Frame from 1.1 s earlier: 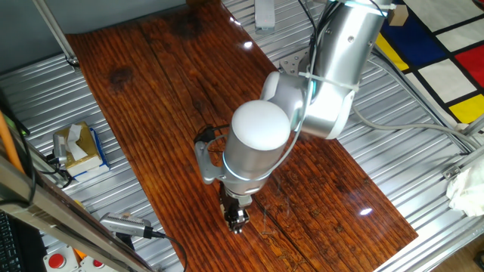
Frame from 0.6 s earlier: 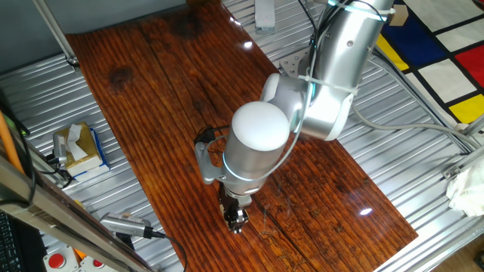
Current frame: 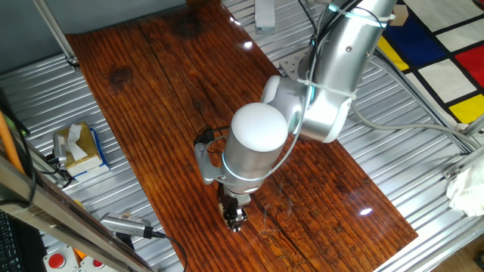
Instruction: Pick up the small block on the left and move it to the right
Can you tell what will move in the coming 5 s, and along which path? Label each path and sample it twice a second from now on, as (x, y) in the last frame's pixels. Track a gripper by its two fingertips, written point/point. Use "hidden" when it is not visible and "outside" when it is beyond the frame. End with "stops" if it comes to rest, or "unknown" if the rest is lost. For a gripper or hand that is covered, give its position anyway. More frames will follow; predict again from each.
gripper: (229, 224)/(222, 204) (229, 223)/(222, 203) (229, 223)/(222, 203) (229, 223)/(222, 203) (229, 223)/(222, 204) (229, 223)/(223, 204) (230, 224)/(223, 204) (230, 223)/(223, 204) (231, 226)/(222, 201) (228, 219)/(218, 195) (224, 202)/(215, 182)

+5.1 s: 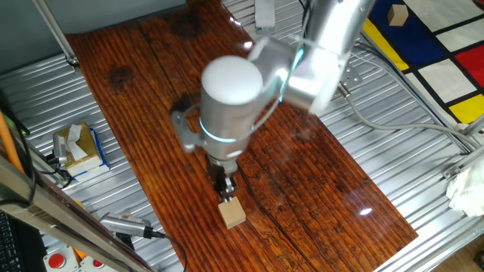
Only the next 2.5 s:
gripper: (221, 195)/(213, 178) (218, 174)/(214, 166) (217, 156)/(217, 156) (221, 144)/(221, 144) (231, 144)/(231, 144) (234, 143)/(234, 143)

